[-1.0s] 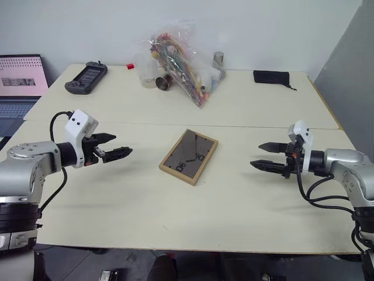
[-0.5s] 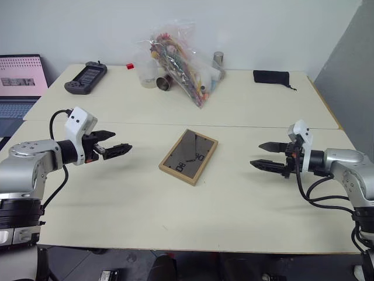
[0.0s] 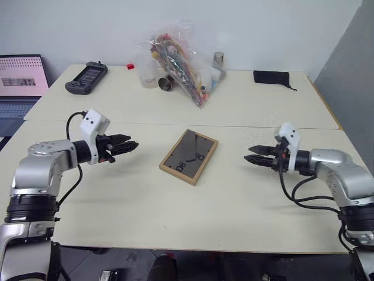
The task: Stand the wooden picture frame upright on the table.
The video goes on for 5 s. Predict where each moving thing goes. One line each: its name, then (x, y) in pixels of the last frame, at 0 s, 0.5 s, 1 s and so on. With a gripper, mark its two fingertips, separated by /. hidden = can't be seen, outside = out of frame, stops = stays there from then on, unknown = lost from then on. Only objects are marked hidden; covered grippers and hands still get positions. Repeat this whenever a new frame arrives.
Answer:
wooden picture frame: (189, 157) (190, 158) (191, 159) (192, 160) (191, 160) (188, 160) (182, 158) (185, 151) (184, 136) stops
left gripper: (131, 138)/(139, 144) (145, 148)/(149, 150) (153, 157)/(156, 157) (161, 167)/(162, 164) (164, 174)/(166, 172) (175, 175)/(177, 172) (181, 174)/(184, 169) (179, 169)/(183, 166) (177, 157)/(181, 155) stops
right gripper: (248, 149)/(244, 157) (237, 152)/(235, 156) (229, 155)/(227, 156) (221, 157)/(219, 157) (217, 157)/(216, 156) (212, 161)/(210, 160) (203, 166)/(201, 165) (208, 157)/(206, 157) (211, 120)/(203, 129) (196, 119)/(181, 134) (198, 124)/(185, 144)

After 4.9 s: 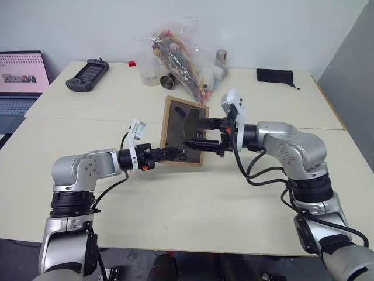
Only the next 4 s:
wooden picture frame: (185, 132) (187, 141) (190, 149) (194, 154) (200, 152) (208, 146) (203, 137) (198, 134) (202, 135)
left gripper: (177, 154)/(181, 151) (180, 161)/(184, 158) (182, 168)/(187, 165) (180, 168)/(185, 165) (170, 156)/(174, 153) (161, 146)/(164, 144) (157, 140)/(171, 148) (155, 137)/(174, 150) (153, 135)/(172, 147)
right gripper: (197, 124)/(183, 143) (202, 127)/(193, 148) (208, 130)/(203, 153) (208, 135)/(209, 157) (212, 138)/(215, 154) (220, 139)/(222, 151) (212, 139)/(209, 146) (208, 144)/(202, 149) (225, 154)/(218, 166)

